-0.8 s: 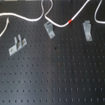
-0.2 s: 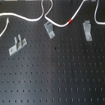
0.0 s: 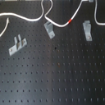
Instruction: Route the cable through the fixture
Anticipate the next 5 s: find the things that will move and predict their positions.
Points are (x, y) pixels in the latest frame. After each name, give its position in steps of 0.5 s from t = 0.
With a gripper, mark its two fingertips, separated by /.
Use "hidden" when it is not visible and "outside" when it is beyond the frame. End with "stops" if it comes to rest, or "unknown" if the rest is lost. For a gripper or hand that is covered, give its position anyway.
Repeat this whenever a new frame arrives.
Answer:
robot gripper: (91, 2)/(91, 0) (87, 3)/(87, 2) (87, 5)/(87, 3) (92, 6)/(92, 4) (91, 7)/(92, 5) (91, 9)/(92, 7) (93, 14)/(94, 12) (94, 17)/(95, 15) (91, 20)/(92, 18) (87, 22)/(88, 21) (84, 22)/(86, 20)

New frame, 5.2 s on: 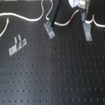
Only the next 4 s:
robot gripper: (83, 21)/(85, 20) (81, 21)/(83, 20) (81, 22)/(83, 20) (82, 22)/(83, 21) (84, 22)/(86, 21) (84, 22)/(85, 21) (83, 23)/(84, 21) (81, 24)/(82, 22) (78, 25)/(79, 23)

